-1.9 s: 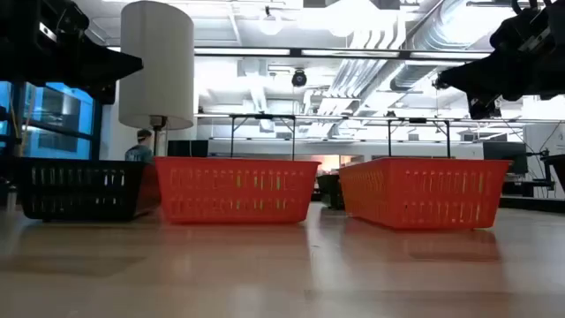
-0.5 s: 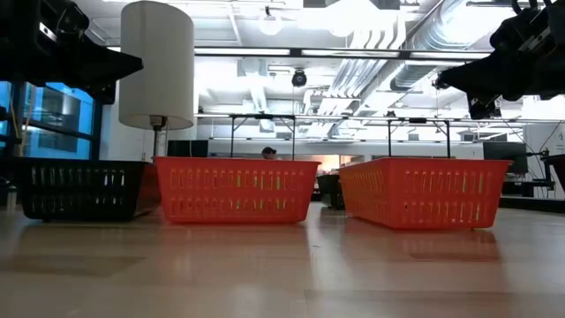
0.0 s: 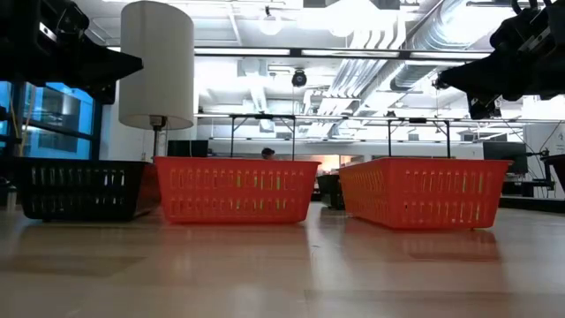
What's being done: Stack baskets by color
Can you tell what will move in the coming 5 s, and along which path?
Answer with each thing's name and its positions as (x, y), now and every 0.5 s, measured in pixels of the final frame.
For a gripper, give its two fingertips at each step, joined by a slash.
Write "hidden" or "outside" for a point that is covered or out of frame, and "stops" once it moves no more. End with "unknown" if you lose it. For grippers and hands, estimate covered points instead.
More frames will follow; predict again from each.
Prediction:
robot's right gripper: (441, 79)/(441, 79) (441, 79)/(441, 79) (441, 79)/(441, 79) (441, 79)/(441, 79) (441, 79)/(441, 79) (441, 79)/(441, 79) (439, 65)/(439, 65) (436, 33)/(436, 36) (437, 113)/(456, 115) (445, 165)/(466, 162) (447, 180)/(469, 179)

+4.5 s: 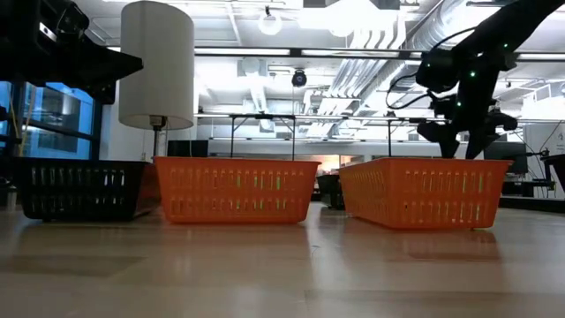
green plastic basket: (448, 188) (448, 188) (448, 188) (443, 181) (398, 113) (312, 83) (276, 122) (271, 139) (270, 148) (269, 157) (269, 168)
robot's right gripper: (445, 165)/(466, 162) (447, 180)/(469, 179) (453, 188)/(469, 188) (457, 172)/(457, 172) (414, 95)/(414, 95) (321, 83)/(321, 83) (298, 120)/(298, 120) (307, 135)/(307, 135) (301, 147)/(301, 147) (302, 155)/(302, 155) (295, 155)/(304, 159)

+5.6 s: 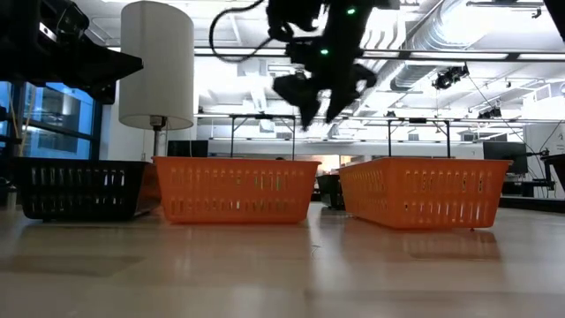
robot's left gripper: (142, 64)/(142, 64) (142, 64)/(142, 64) (142, 64)/(142, 64) (142, 62)/(142, 62) (142, 59)/(142, 59) (142, 59)/(142, 59) (142, 49)/(142, 48) (152, 33)/(134, 9) (186, 23)/outside (70, 53)/outside outside
robot's right gripper: (309, 127)/(329, 120) (374, 108)/(391, 109) (378, 17)/(375, 40) (375, 27)/(375, 45) (373, 55)/(374, 69) (370, 76)/(370, 81) (370, 81)/(370, 81) stops

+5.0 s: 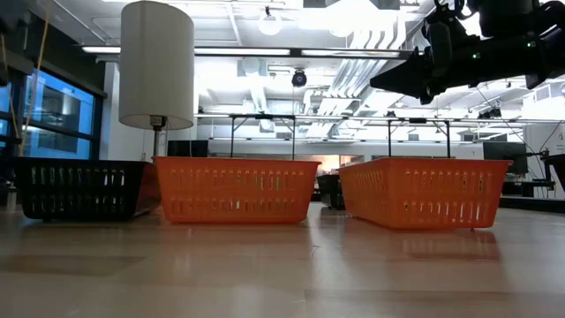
green plastic basket: hidden hidden hidden hidden hidden (202, 24) (250, 54) (272, 100) (273, 127) (272, 140) (271, 158)
robot's left gripper: outside outside outside outside outside (238, 38)/(238, 38) (240, 80)/(240, 80) (255, 127)/(255, 127) (254, 144)/(254, 144) (254, 144)/(254, 144) (250, 146)/(258, 142)

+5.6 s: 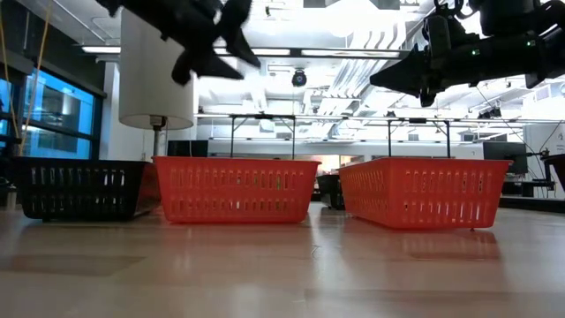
robot's left gripper: (245, 75)/(259, 63) (224, 28)/(226, 16) (196, 40)/(191, 29) (193, 35)/(189, 25) (181, 39)/(181, 32) (181, 28)/(177, 19) (184, 37)/(180, 26) (184, 37)/(179, 26) (184, 39)/(179, 28) (183, 46)/(178, 35) (183, 48)/(178, 37)
robot's right gripper: (370, 80)/(370, 80) (369, 78)/(369, 78) (369, 70)/(369, 70) (369, 66)/(369, 66) (369, 62)/(369, 62) (369, 61)/(369, 61) (369, 61)/(369, 61) (369, 63)/(369, 63) (367, 16)/(363, 36) (511, 47)/(494, 76) outside

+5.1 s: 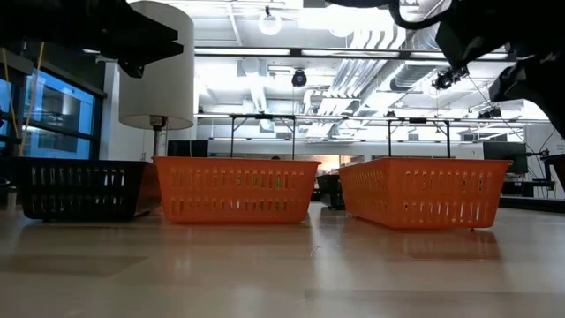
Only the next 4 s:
black plastic basket: (561, 177) hidden hidden (455, 4) (376, 73) (370, 128) (367, 152) (366, 159) (368, 163)
robot's right gripper: outside outside outside (437, 11)/(437, 11) (401, 85)/(401, 85) (391, 134)/(391, 134) (396, 160)/(396, 160) (395, 160)/(395, 160) (400, 162)/(400, 162)

